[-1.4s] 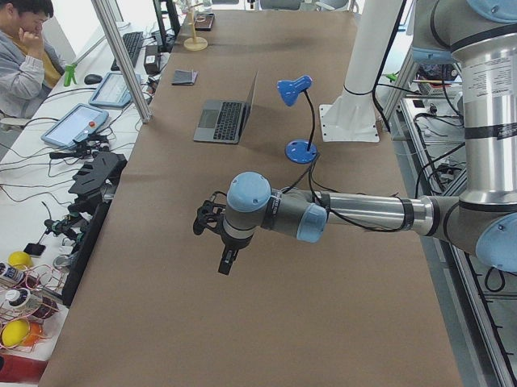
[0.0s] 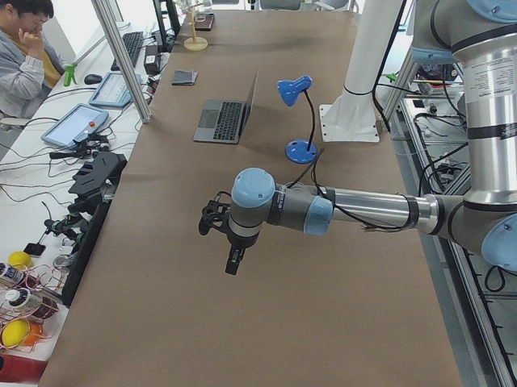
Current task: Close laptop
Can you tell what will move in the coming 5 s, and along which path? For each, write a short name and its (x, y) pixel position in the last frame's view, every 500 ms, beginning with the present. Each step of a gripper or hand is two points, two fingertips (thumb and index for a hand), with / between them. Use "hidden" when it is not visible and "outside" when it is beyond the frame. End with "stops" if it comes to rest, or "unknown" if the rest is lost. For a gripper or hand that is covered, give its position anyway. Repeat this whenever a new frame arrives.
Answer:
left gripper: (230, 274)/(232, 272) (231, 275)/(233, 273) (233, 276)/(234, 274) (232, 275)/(234, 273) (231, 274)/(233, 272) (230, 261)/(231, 259) (231, 223)/(233, 220) (247, 173)/(247, 171) (261, 128)/(261, 126) (263, 122)/(265, 120) (264, 116)/(268, 113)
right gripper: (251, 9)/(251, 7) (252, 10)/(252, 8) (252, 11)/(252, 9) (252, 11)/(252, 10) (253, 12)/(253, 10) (253, 16)/(253, 14) (258, 27)/(258, 25) (269, 41)/(270, 40) (279, 56)/(282, 55) (275, 63)/(278, 63) (270, 71)/(274, 72)
human hand on the left: (21, 30)/(39, 27) (24, 31)/(38, 27) (26, 31)/(38, 27) (26, 31)/(38, 27) (27, 31)/(39, 27) (27, 31)/(39, 27) (27, 30)/(38, 26) (27, 30)/(38, 26) (28, 30)/(39, 27) (37, 34)/(47, 34) (46, 38)/(55, 42)

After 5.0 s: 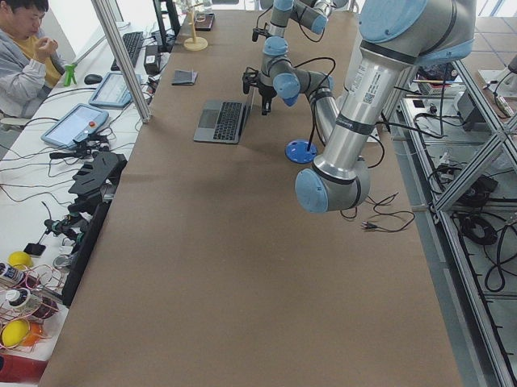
left gripper: (264, 115)/(268, 113) (263, 114)/(267, 111) (254, 110)/(258, 108) (245, 106)/(250, 104) (224, 114)/(228, 111) (204, 121)/(209, 119) (197, 132)/(202, 130) (196, 134)/(199, 132) (194, 137)/(197, 135) (203, 172)/(205, 170) (213, 215)/(216, 213)
right gripper: (270, 72)/(274, 73) (265, 73)/(269, 74) (256, 72)/(261, 73) (247, 70)/(251, 71) (229, 78)/(233, 79) (212, 86)/(216, 87) (206, 98)/(210, 98) (208, 78)/(211, 78) (210, 58)/(212, 58) outside outside
human hand on the left: (47, 39)/(56, 43) (48, 40)/(56, 40) (48, 41)/(55, 40) (47, 41)/(53, 40) outside outside (3, 18)/(0, 15) (4, 19)/(0, 16) stops

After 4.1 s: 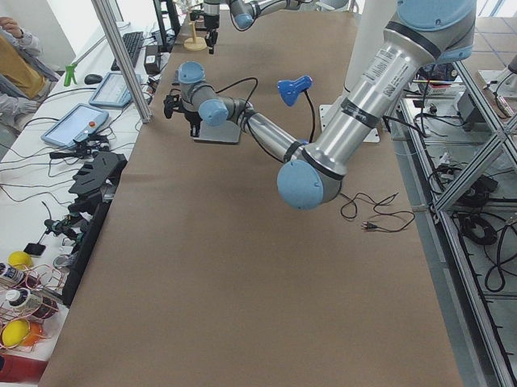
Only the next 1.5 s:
left gripper: (194, 137)/(196, 135) (205, 180)/(207, 178) (215, 223)/(218, 220) (226, 265)/(229, 263)

